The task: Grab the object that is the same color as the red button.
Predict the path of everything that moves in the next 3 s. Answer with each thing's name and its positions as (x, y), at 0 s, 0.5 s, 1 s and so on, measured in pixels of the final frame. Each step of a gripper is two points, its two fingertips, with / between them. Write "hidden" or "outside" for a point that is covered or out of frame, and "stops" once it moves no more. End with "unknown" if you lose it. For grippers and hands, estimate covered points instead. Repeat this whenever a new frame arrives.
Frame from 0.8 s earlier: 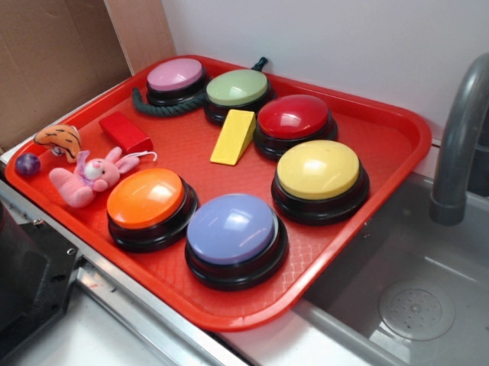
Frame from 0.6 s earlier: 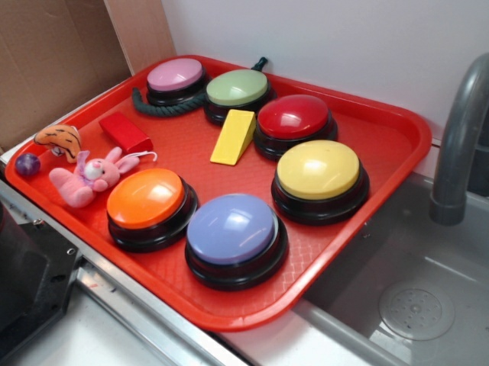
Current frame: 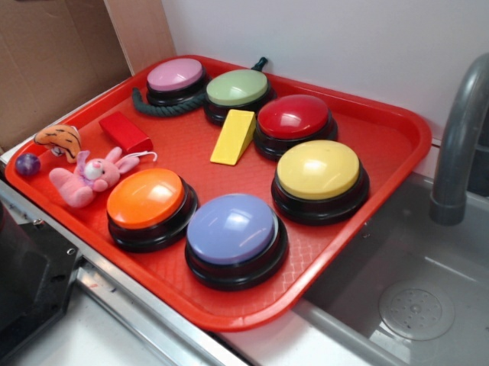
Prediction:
red block: (125, 133) (125, 133) (125, 133) (125, 133) (125, 132) (121, 117) (121, 96)
robot's right gripper: (9, 4)/outside (45, 44)/(107, 35) (71, 92)/(130, 79) (92, 126)/(143, 109) (105, 145)/(147, 128) (111, 143)/(146, 132) (120, 90)/(158, 89)

